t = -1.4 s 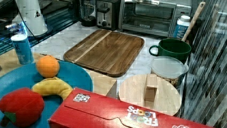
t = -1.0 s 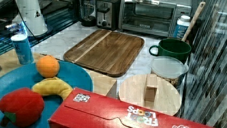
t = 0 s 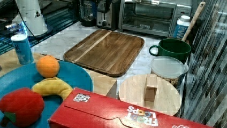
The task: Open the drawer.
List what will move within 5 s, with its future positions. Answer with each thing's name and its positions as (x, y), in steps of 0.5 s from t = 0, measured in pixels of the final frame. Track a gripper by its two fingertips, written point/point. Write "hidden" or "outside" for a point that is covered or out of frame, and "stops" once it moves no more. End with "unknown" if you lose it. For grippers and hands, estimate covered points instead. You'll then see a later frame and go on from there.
wooden drawer with black handle: (59, 88) (59, 88) (59, 88) (59, 88) (59, 88) (59, 88) (59, 88) (59, 88) (62, 85) (71, 75) (80, 66)
black robot gripper: (94, 17)/(107, 11) (81, 26)/(96, 19) (76, 36)/(92, 29) (82, 49)/(96, 42) (76, 57)/(91, 50) (70, 65)/(86, 58) (69, 67)/(85, 60) (68, 68)/(86, 61) (72, 66)/(89, 59) (84, 58)/(99, 53) (95, 51)/(108, 47)

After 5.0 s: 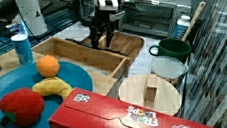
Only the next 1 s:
wooden drawer with black handle: (80, 66) (85, 61) (89, 58)
black robot gripper: (95, 51)/(108, 47) (100, 46)/(110, 43) (103, 44)/(112, 41)

